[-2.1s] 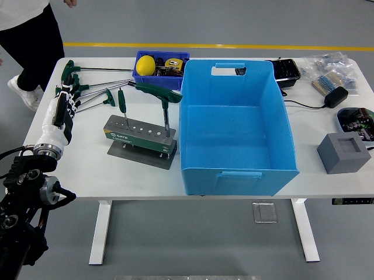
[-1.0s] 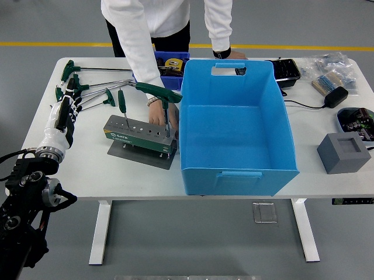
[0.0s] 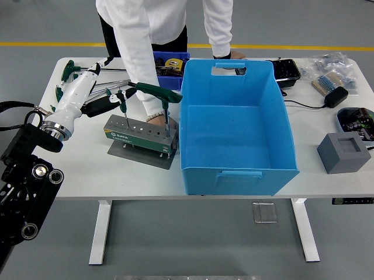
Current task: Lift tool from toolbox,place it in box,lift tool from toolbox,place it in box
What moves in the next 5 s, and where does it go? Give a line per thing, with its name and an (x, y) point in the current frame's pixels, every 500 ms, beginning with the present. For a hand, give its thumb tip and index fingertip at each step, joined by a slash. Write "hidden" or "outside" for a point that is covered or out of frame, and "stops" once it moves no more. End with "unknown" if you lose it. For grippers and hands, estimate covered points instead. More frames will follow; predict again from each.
left white and black robot hand: (136, 90)/(113, 57) (162, 118)/(153, 69) (173, 118)/(168, 68) (174, 113)/(170, 81) (174, 118)/(165, 85) (178, 117)/(167, 86) (176, 113)/(163, 83) (178, 112)/(163, 83) (181, 109)/(164, 82) (183, 106)/(165, 80) (181, 101)/(169, 76)
human hand with bracelet on the left: (175, 145)/(164, 143) (175, 145)/(164, 143) (175, 145)/(164, 143) (175, 145)/(164, 143) (175, 145)/(164, 143) (175, 145)/(164, 143) (175, 145)/(164, 143) (175, 145)/(164, 143) (175, 144)/(163, 143) (175, 143)/(163, 142) (172, 135)/(161, 139)

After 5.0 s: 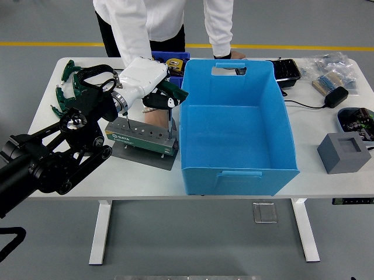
large green T-handle hex key: (168, 100) (170, 89) (171, 86) (171, 93) (173, 93) (178, 75) (191, 48) (245, 95) (257, 129) (237, 125) (228, 115)
small green T-handle hex key: (124, 107) (124, 99) (124, 104) (121, 115) (121, 118) (121, 117) stops
grey and green tool rack: (143, 142) (141, 134) (143, 135) (142, 142) (143, 145) stops
left white and black robot hand: (181, 101)/(169, 76) (181, 91)/(174, 64) (182, 88)/(174, 62) (182, 96)/(174, 69) (183, 96)/(176, 69) (188, 78)/(181, 47) (201, 51)/(192, 15) (255, 98)/(248, 64) (267, 136)/(263, 107) (256, 131)/(252, 104) (272, 117)/(272, 88)
human hand with bracelet on the left: (172, 135)/(161, 139) (175, 121)/(164, 129) (166, 116)/(159, 122) (153, 121)/(147, 130) (153, 125)/(147, 134) (152, 125)/(144, 132) (148, 127)/(136, 129) (148, 128)/(137, 132) stops

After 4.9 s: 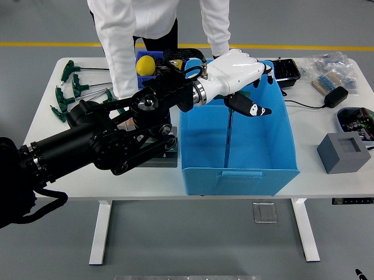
large green T-handle hex key: (230, 113) (219, 120) stops
small green T-handle hex key: (123, 115) (123, 115) (123, 115) (123, 115) (123, 115) (123, 115) (123, 115) (123, 115) (123, 114) (125, 113) (129, 101)
left white and black robot hand: (271, 111)/(271, 82) (275, 139)/(275, 108) (228, 105)/(218, 76) (161, 74)/(147, 58) (113, 96)/(119, 100) (96, 107)/(110, 119) (101, 108)/(115, 121) (106, 105)/(120, 118) (111, 99)/(125, 114) (114, 94)/(131, 108) (116, 76)/(138, 91)
human hand with bracelet on the left: (149, 129)/(138, 134) (149, 129)/(138, 134) (149, 129)/(138, 134) (150, 128)/(139, 134) (150, 128)/(139, 134) (150, 128)/(139, 134) (150, 128)/(139, 134) (150, 128)/(139, 134) (149, 127)/(138, 133) (145, 125)/(136, 131) (122, 86)/(111, 95)

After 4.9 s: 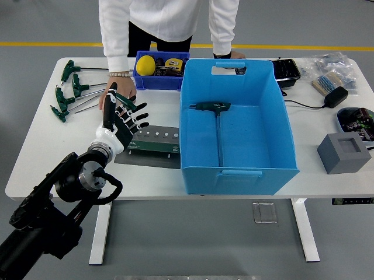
small green T-handle hex key: (127, 107) (137, 78) (155, 63) (157, 65) (160, 66) (175, 64) (198, 68) (212, 107) (214, 129) (213, 164) (212, 163)
left white and black robot hand: (115, 83)/(135, 97) (122, 50)/(150, 66) (143, 32)/(167, 55) (169, 58)/(164, 64) (186, 69)/(163, 70) (196, 62)/(172, 65) (217, 72)/(193, 61) (223, 117)/(212, 95) (218, 143)/(216, 118) (228, 145)/(224, 124) (245, 119)/(239, 89)
human hand with bracelet on the left: (134, 102)/(123, 112) (77, 23)/(63, 26) outside outside outside outside outside outside outside outside outside
human hand with watch on the right: (226, 61)/(244, 60) (224, 58)/(243, 60) (176, 43)/(179, 47) (88, 34)/(96, 38) (36, 29)/(46, 32) outside outside outside outside outside outside

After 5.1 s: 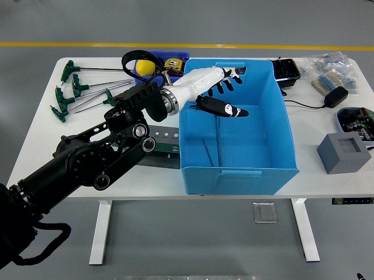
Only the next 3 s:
left white and black robot hand: (248, 114)/(241, 82) (191, 58)/(185, 55) (106, 37)/(121, 44) (82, 66)/(97, 69) (79, 86)/(92, 87) (76, 87)/(89, 88) (75, 87)/(88, 89)

